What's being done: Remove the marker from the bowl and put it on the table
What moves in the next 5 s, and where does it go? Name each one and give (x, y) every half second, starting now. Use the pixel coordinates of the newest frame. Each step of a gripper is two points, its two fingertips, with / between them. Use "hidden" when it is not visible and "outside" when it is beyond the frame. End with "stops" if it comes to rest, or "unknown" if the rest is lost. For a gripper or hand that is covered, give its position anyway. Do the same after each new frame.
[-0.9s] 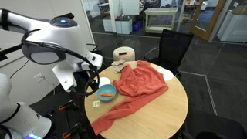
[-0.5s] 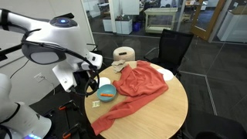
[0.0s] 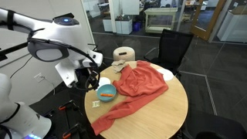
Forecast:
gripper: (96, 88)/(88, 79) (98, 82)/(92, 75) (100, 83)/(97, 76) (103, 87)/(101, 79) (106, 89)/(105, 81) (106, 92)/(106, 84) (107, 95)/(107, 87) (106, 98)/(106, 91) (108, 99)/(108, 92) (109, 97)/(109, 94) (110, 95)/(110, 93)

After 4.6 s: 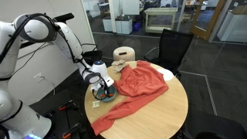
orange marker: (107, 95) (109, 92) (110, 88) (118, 89) (126, 93) (131, 101) (136, 108) (139, 112) (140, 113) (140, 115) (139, 117)
gripper: (109, 96)/(109, 95) (110, 94)/(110, 92) (112, 89)/(112, 87) (120, 89)/(120, 88) (128, 94)/(128, 92) (134, 102)/(134, 99) (140, 110)/(139, 108) (143, 112)/(142, 110) (143, 113)/(142, 111) (142, 115)/(141, 113) (142, 117)/(140, 114)

